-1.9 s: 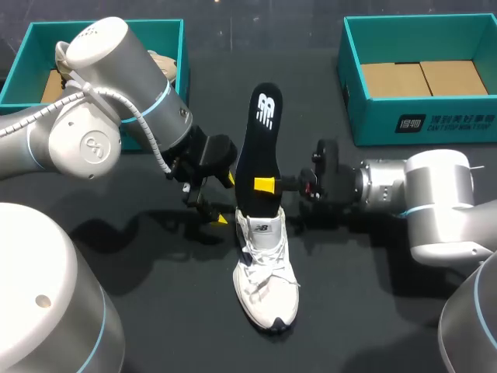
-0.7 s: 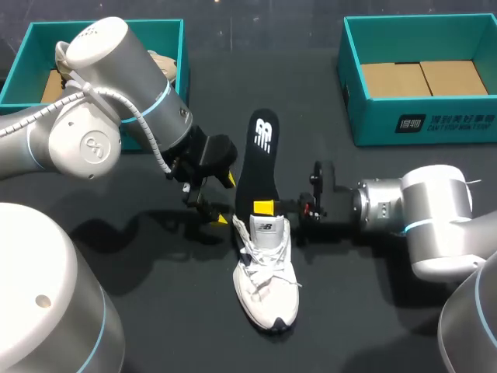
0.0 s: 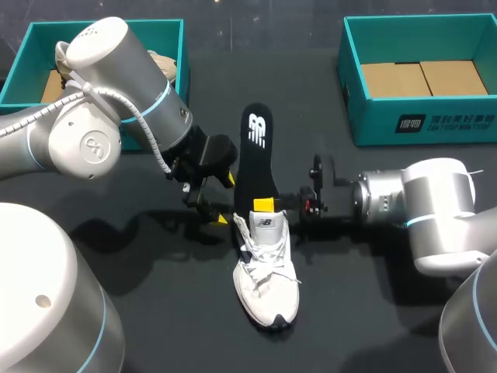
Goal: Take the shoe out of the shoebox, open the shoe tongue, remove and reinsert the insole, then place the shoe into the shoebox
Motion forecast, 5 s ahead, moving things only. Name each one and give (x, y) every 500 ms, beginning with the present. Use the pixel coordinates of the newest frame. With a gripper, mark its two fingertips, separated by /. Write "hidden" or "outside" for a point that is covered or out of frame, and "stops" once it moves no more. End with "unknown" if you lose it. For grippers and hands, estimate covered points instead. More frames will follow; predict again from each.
black insole with white logo: (257, 179) (256, 179) (256, 178) (257, 180) (259, 193) (261, 205) (262, 205) (262, 205) (262, 212) (262, 223) (263, 229)
robot's right gripper: (253, 206)/(253, 203) (252, 203)/(251, 199) (249, 191)/(248, 187) (247, 178)/(247, 178) (248, 192)/(248, 191) (250, 208)/(250, 208) (246, 202)/(247, 200) (245, 190)/(245, 187) (245, 182)/(245, 181) (246, 200)/(246, 200) (243, 203)/(244, 201)

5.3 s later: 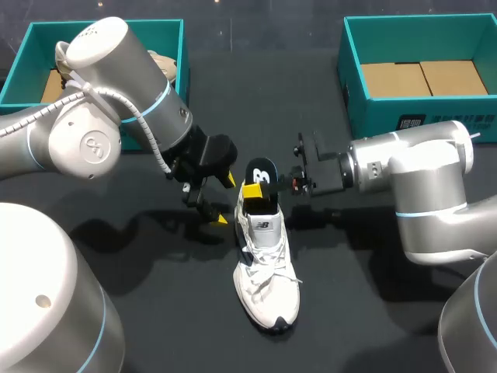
black insole with white logo: (263, 229) (263, 231) (263, 237) (262, 244) (262, 244) (262, 249) stops
robot's right gripper: (242, 194)/(243, 191) (243, 188)/(243, 187) (241, 204)/(241, 204) (239, 199)/(241, 196) (244, 191)/(246, 189) (246, 198)/(247, 197) (243, 202)/(245, 201) (245, 193)/(251, 190) (261, 189)/(267, 186) (283, 178)/(291, 178) (301, 172)/(301, 172)

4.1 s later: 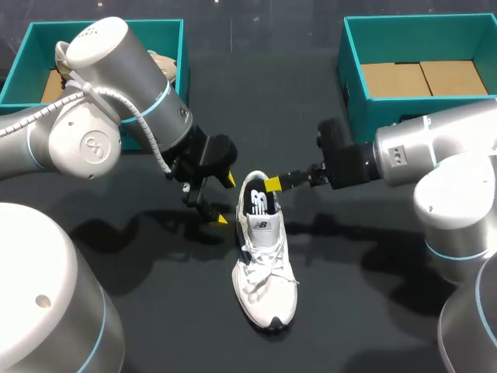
robot's left gripper: (230, 190)/(223, 223) (230, 190)/(223, 223) (230, 190)/(223, 223) (229, 190)/(222, 223) (202, 177)/(190, 210) (181, 166)/(166, 200) (177, 163)/(161, 196) (170, 156)/(155, 189) stops
robot's right gripper: (265, 187)/(272, 185) (286, 177)/(294, 177) (302, 169)/(302, 169) (300, 167)/(300, 167) (287, 183)/(287, 183) (282, 186)/(282, 186) (277, 191)/(277, 191) (269, 194)/(269, 194) (260, 196)/(260, 196) (252, 199)/(252, 199) (247, 206)/(247, 206)

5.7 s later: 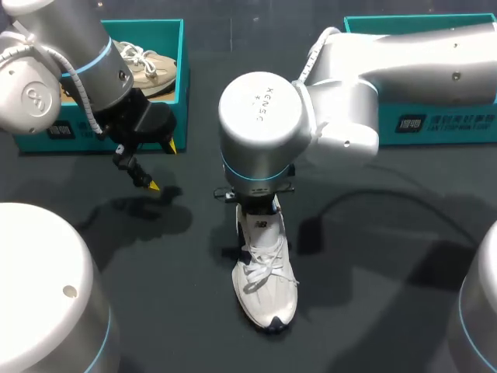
robot's right gripper: (251, 208)/(251, 208) (267, 200)/(267, 200) (263, 209)/(263, 209) (268, 208)/(268, 208) (270, 216)/(270, 216) (267, 211)/(267, 211) (273, 215)/(273, 215) (260, 220)/(260, 220) (277, 216)/(277, 216) (257, 227)/(257, 227) (263, 210)/(263, 210)

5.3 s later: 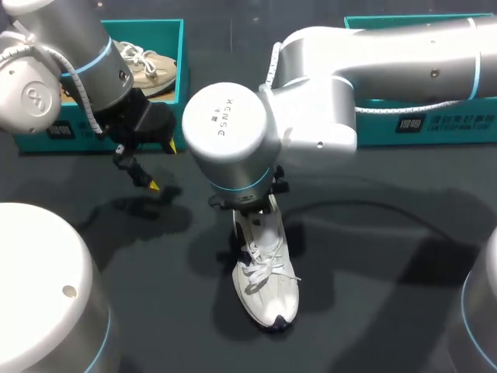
robot's right gripper: (253, 210)/(253, 210) (255, 227)/(255, 227) (254, 211)/(254, 211) (253, 210)/(262, 210) (251, 218)/(265, 217) (250, 221)/(271, 218) (237, 225)/(280, 219) (236, 225)/(280, 220) (237, 226)/(280, 221) (240, 227)/(281, 223) (248, 246)/(285, 243)

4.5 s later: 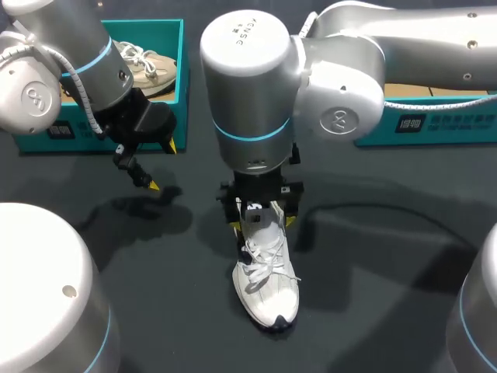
robot's right gripper: (240, 227)/(281, 223) (248, 246)/(285, 243) (260, 261)/(281, 258) (250, 246)/(267, 244) (249, 230)/(263, 228) (252, 230)/(268, 227) (253, 227)/(268, 225) (250, 220)/(266, 217) (253, 219)/(266, 216) (259, 222)/(266, 221) (260, 225)/(266, 224)

